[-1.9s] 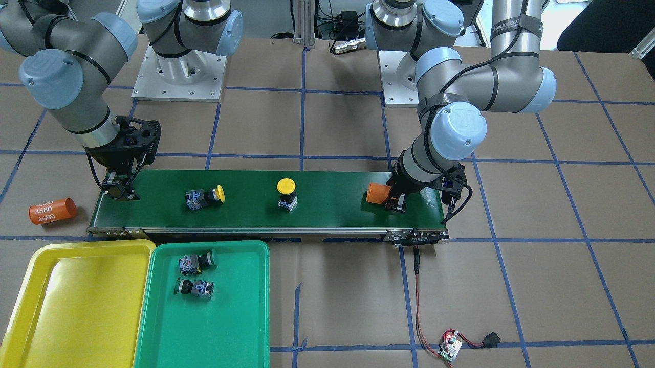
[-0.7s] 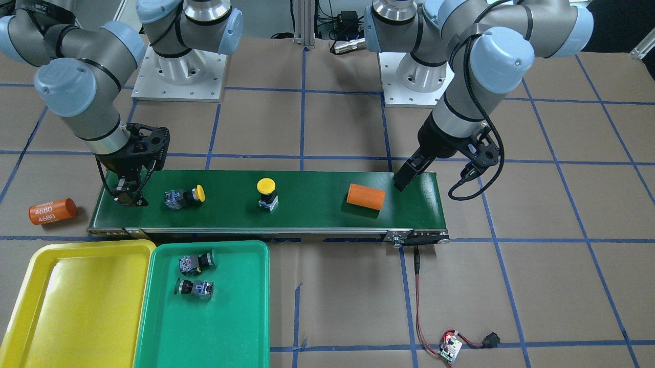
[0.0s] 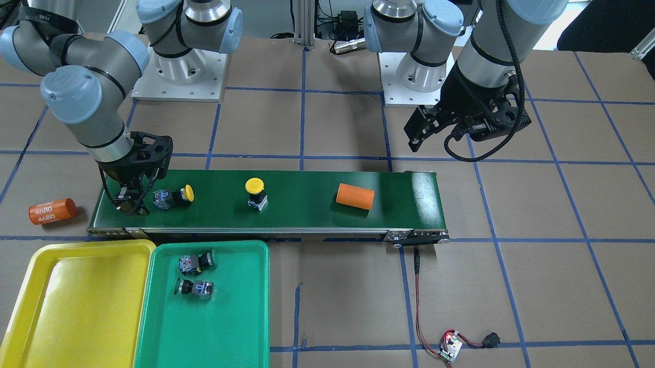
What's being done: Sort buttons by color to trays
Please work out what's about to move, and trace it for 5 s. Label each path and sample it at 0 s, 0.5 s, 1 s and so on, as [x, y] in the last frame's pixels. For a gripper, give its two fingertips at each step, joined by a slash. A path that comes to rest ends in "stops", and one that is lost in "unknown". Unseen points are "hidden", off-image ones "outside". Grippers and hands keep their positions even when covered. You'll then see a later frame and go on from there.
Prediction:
orange cylinder: [355, 196] [347, 196] [338, 196] [330, 195] [322, 196] [313, 196] [305, 196] [296, 195] [287, 195] [278, 195] [270, 195]
yellow push button: [173, 197] [165, 197] [140, 228] [114, 262] [103, 286] [100, 293] stops
yellow push button: [256, 194] [248, 194] [239, 194] [230, 193] [221, 193] [212, 193] [203, 193] [194, 193] [185, 193] [174, 193] [140, 217]
robot's left gripper: [452, 139]/[413, 149] [475, 149]/[428, 149] [489, 160]/[437, 156] [493, 155]/[439, 150] [479, 143]/[426, 137] [468, 140]/[415, 136] [468, 143]/[416, 140] [465, 151]/[414, 149] [455, 163]/[405, 160] [453, 158]/[402, 155] [448, 158]/[402, 156]
robot's right gripper: [155, 180]/[146, 213] [158, 187]/[151, 215] [150, 201]/[146, 213] [114, 249]/[108, 263] [101, 270]/[93, 290] [111, 208]/[97, 247] [145, 169]/[136, 204] [169, 166]/[162, 201] [181, 167]/[176, 201] [179, 173]/[176, 199] [151, 189]/[147, 205]

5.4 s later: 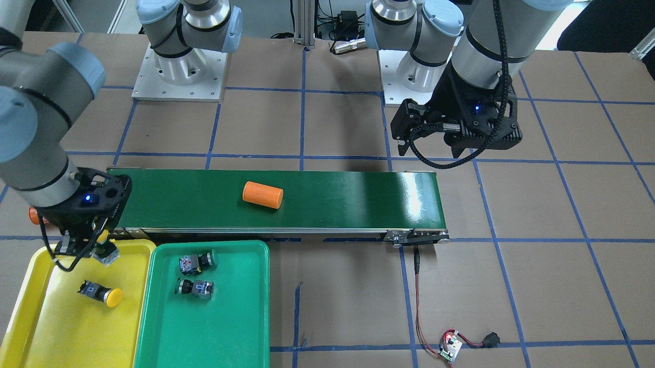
orange cylinder: [263, 194] [254, 194] [246, 194] [237, 194] [228, 194] [219, 194] [210, 194] [201, 194] [193, 194] [184, 194] [176, 193]
yellow push button: [103, 247] [115, 259] [126, 271] [132, 277] stops
robot's left gripper: [450, 155]/[402, 152] [462, 137]/[411, 135] [477, 132]/[424, 130] [475, 132]/[424, 131] [475, 131]/[424, 130] [475, 132]/[424, 131] [477, 129]/[425, 128] [476, 130]/[425, 129] [475, 133]/[424, 133] [476, 135]/[425, 134] [479, 130]/[427, 129]
robot's right gripper: [111, 229]/[103, 247] [99, 265]/[90, 286] [103, 240]/[85, 283] [102, 181]/[80, 225] [114, 141]/[83, 183] [144, 139]/[106, 176] [153, 141]/[107, 172] [163, 147]/[108, 163] [167, 152]/[111, 162] [167, 153]/[111, 159] [165, 153]/[109, 156]

